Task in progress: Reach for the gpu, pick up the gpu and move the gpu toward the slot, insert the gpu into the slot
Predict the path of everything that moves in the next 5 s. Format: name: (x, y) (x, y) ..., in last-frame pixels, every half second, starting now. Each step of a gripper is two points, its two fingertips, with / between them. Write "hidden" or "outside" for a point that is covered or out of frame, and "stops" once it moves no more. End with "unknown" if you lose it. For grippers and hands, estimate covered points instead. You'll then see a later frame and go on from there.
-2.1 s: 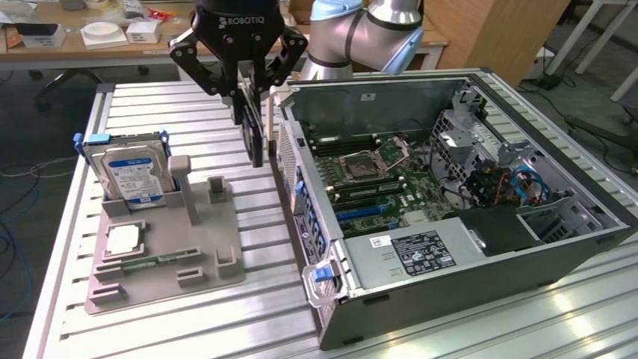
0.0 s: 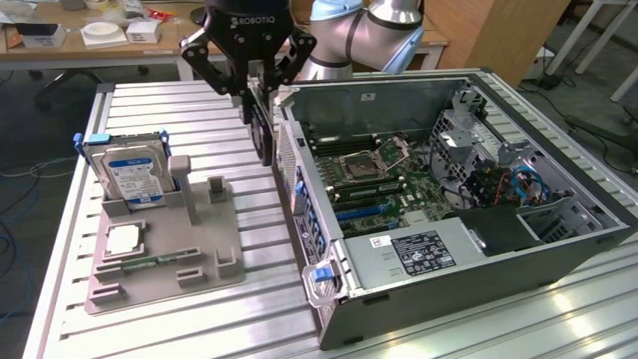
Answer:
black graphics card: (259, 119) (261, 118) (263, 118) (265, 118) (267, 118) (269, 118) (271, 117) (273, 117) (275, 117) stops
gripper: (262, 122)/(248, 124) (263, 121)/(250, 124) (265, 121)/(251, 124) (267, 121)/(253, 124) (268, 121)/(255, 123) (270, 121)/(257, 123) (272, 120)/(258, 123) (273, 120)/(260, 123) stops

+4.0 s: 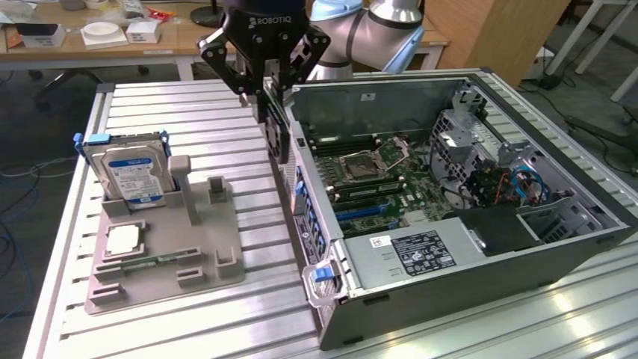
black graphics card: (275, 117) (277, 116) (279, 116) (281, 116) (283, 116) (285, 115) (287, 115) (288, 115) (291, 115) (294, 115) (297, 114)
gripper: (274, 120)/(261, 123) (276, 120)/(263, 123) (277, 120)/(264, 123) (279, 120)/(266, 122) (281, 119)/(268, 122) (282, 119)/(269, 122) (284, 119)/(271, 122) (286, 119)/(273, 122) (288, 119)/(275, 122) (290, 118)/(278, 121) (294, 118)/(281, 121)

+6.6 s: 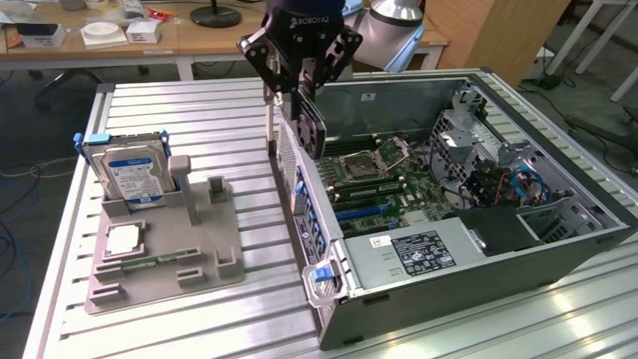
black graphics card: (308, 113) (311, 112) (315, 112) (318, 112) (321, 112) (323, 111) (325, 111) (327, 111) (329, 111) (331, 111) (334, 110)
gripper: (304, 117)/(292, 120) (306, 117)/(294, 120) (311, 117)/(299, 119) (316, 116)/(303, 119) (319, 116)/(306, 118) (321, 116)/(309, 118) (323, 116)/(311, 118) (325, 115)/(313, 118) (327, 115)/(315, 117) (329, 115)/(317, 117) (333, 115)/(320, 117)

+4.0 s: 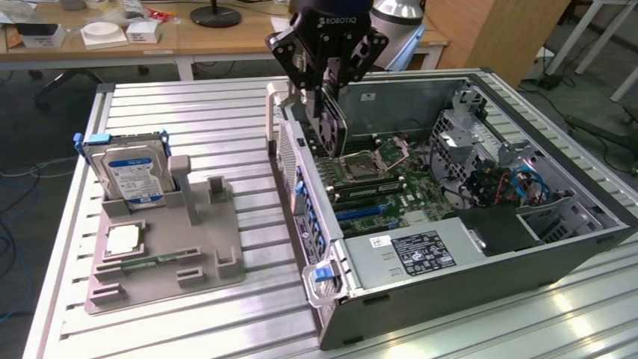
black graphics card: (329, 111) (331, 111) (334, 110) (337, 110) (341, 110) (345, 109) (351, 109) (354, 108) (356, 108) (361, 108) (366, 108)
gripper: (327, 115)/(315, 117) (329, 115)/(317, 117) (333, 115)/(320, 117) (336, 114)/(324, 116) (340, 114)/(327, 116) (343, 114)/(331, 116) (347, 113)/(335, 115) (352, 113)/(340, 115) (354, 113)/(343, 115) (358, 112)/(346, 114) (363, 112)/(352, 114)

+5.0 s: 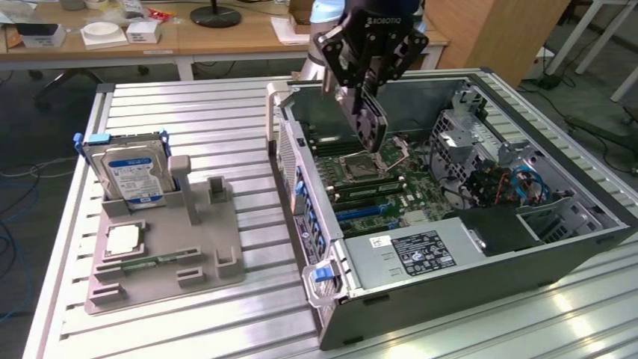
black graphics card: (366, 108) (370, 107) (374, 107) (377, 107) (379, 106) (382, 106) (384, 106) (387, 106) (390, 105) (393, 105) (395, 105)
gripper: (363, 112)/(352, 114) (368, 111)/(356, 113) (371, 111)/(360, 113) (374, 111)/(363, 113) (377, 111)/(366, 112) (379, 110)/(368, 112) (382, 110)/(370, 112) (384, 110)/(373, 112) (386, 110)/(375, 111) (391, 109)/(380, 111) (393, 109)/(382, 111)

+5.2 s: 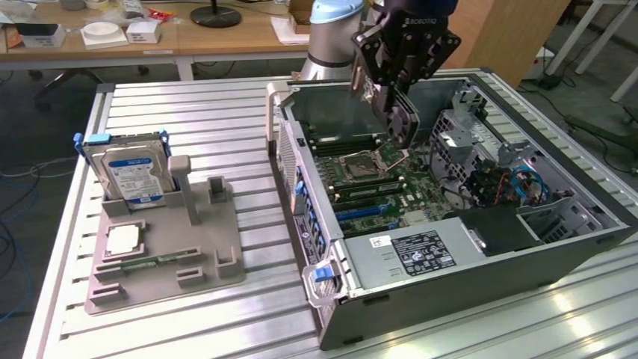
black graphics card: (396, 105) (398, 104) (401, 104) (403, 104) (406, 104) (408, 103) (410, 103) (412, 103) (415, 103) stops
gripper: (393, 109)/(382, 111) (396, 109)/(385, 110) (399, 109)/(388, 110) (401, 108)/(390, 110) (404, 108)/(393, 109) (406, 108)/(395, 109) (408, 108)/(397, 109) (411, 108)/(400, 109) (414, 107)/(403, 108) (417, 107)/(406, 108) (420, 107)/(409, 108)

